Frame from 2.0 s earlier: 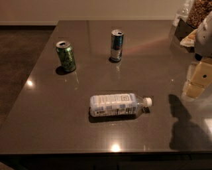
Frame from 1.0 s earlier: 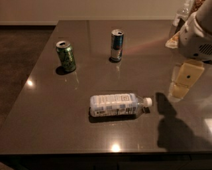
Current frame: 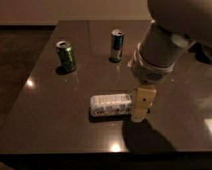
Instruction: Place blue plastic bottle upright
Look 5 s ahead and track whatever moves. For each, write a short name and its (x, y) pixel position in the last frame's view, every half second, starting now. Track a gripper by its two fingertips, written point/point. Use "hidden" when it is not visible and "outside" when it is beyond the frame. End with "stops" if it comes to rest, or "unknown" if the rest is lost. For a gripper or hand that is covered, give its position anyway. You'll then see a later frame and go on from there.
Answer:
clear plastic bottle with blue label: (120, 105) (120, 105) (120, 105) (121, 99) (121, 92) (122, 84) (122, 72) (124, 66) (124, 63) (124, 60) (124, 59)
robot gripper: (136, 120)/(129, 65) (130, 125)/(121, 74) (127, 125)/(118, 82) (127, 114)/(118, 79) (128, 104)/(118, 76) (129, 93)/(117, 71) (129, 82)/(116, 62) (132, 74)/(116, 57) (132, 71)/(116, 54) (132, 69)/(116, 52) (132, 68)/(116, 51)

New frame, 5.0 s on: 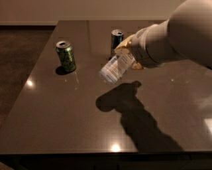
clear plastic bottle with blue label: (124, 59) (125, 57) (123, 55) (118, 52) (114, 50) (113, 50) (113, 49) (115, 51) (120, 56) (125, 61) (129, 67)
robot gripper: (132, 68)/(116, 51) (134, 65)/(117, 50) (131, 62)/(115, 49) (123, 59)/(109, 48) (117, 55)/(105, 47) (115, 54)/(104, 48) (112, 52)/(103, 49) (115, 53)/(105, 52) (123, 55)/(110, 60) (131, 57)/(115, 68) (137, 62)/(119, 74)

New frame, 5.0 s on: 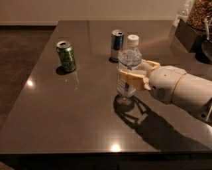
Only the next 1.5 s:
clear plastic bottle with blue label: (129, 67) (131, 73) (132, 76) (131, 77)
robot gripper: (137, 62)/(119, 74) (140, 67)/(123, 79) (140, 70)/(123, 83) (139, 71)/(123, 84)

